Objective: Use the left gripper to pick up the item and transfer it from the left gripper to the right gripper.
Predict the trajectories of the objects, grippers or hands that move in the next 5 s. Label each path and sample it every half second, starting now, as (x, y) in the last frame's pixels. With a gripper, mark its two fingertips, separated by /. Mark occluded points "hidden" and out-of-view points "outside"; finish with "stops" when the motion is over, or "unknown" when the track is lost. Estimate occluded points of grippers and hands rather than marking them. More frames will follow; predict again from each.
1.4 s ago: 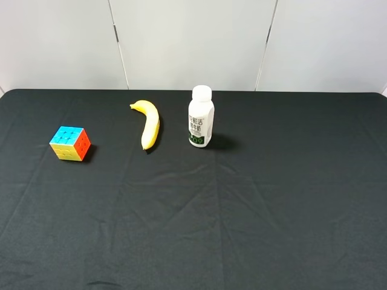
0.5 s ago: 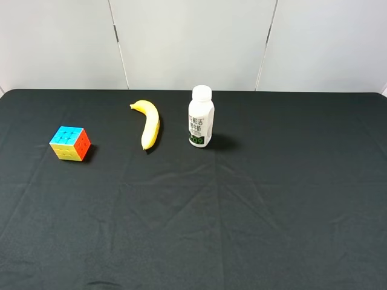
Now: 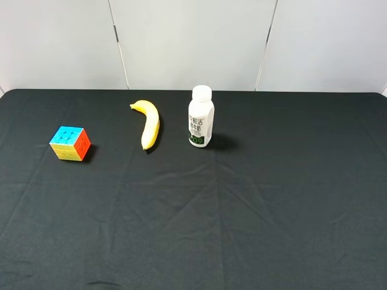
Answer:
Rubik's cube: (70, 143) (70, 143) (70, 143) (70, 143) (70, 143) (70, 143) (71, 143) (74, 142) (75, 131) (75, 112) (89, 103)
left gripper: outside outside outside (2, 142)/(44, 134) (18, 141)/(69, 136) (46, 146)/(91, 146) (54, 150)/(96, 151) (60, 148)/(91, 149) (62, 137)/(90, 137) (61, 119)/(92, 117) (75, 109)/(105, 106)

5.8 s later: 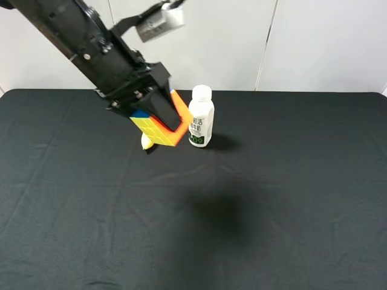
Rubik's cube: (161, 118) (190, 122) (196, 115) (202, 107) (205, 104) (206, 102) (207, 99) (208, 97) (205, 102) (204, 105) (204, 105)
left gripper: (151, 118)/(176, 128) (180, 120)/(205, 135) (185, 114)/(213, 126) (189, 108)/(220, 117) (191, 105)/(223, 113) (192, 103)/(224, 111) (194, 101)/(225, 109) (195, 99)/(226, 107) (193, 103)/(226, 110) (181, 108)/(234, 100) (179, 106)/(233, 93)
right gripper: outside outside outside (247, 138)/(283, 86) (235, 133)/(273, 79) (219, 131)/(255, 78) (198, 133)/(234, 80) (175, 134)/(211, 79) (183, 120)/(209, 87) stops

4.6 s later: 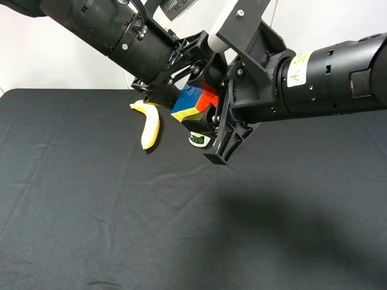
Rubik's cube: (204, 105) (204, 105) (204, 105) (204, 105) (204, 105) (204, 105) (204, 105) (204, 106) (223, 121) (270, 131) (293, 138)
left gripper: (180, 109)/(235, 98) (178, 105)/(232, 92) (93, 78)/(150, 71) (0, 54)/(56, 52) outside outside outside outside outside outside outside
right gripper: (183, 123)/(208, 89) (183, 123)/(208, 89) (183, 123)/(208, 89) (183, 123)/(208, 89) (182, 123)/(208, 89) (182, 123)/(207, 89) (182, 123)/(207, 89) (182, 123)/(208, 90) (203, 135)/(226, 106) (252, 141)/(274, 119) (275, 146)/(298, 129)

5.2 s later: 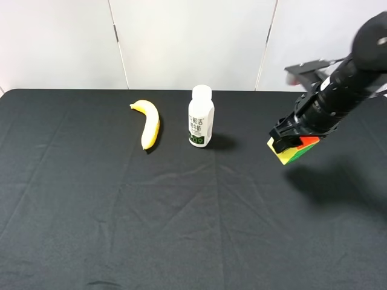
Rubik's cube: (293, 142) (288, 169) (287, 167) (282, 171) stops
right gripper: (276, 150)/(299, 134) (272, 176)/(296, 162) (272, 175)/(296, 161) (265, 176)/(305, 156) (290, 147)/(333, 128) (323, 129)/(376, 105) outside outside outside outside outside

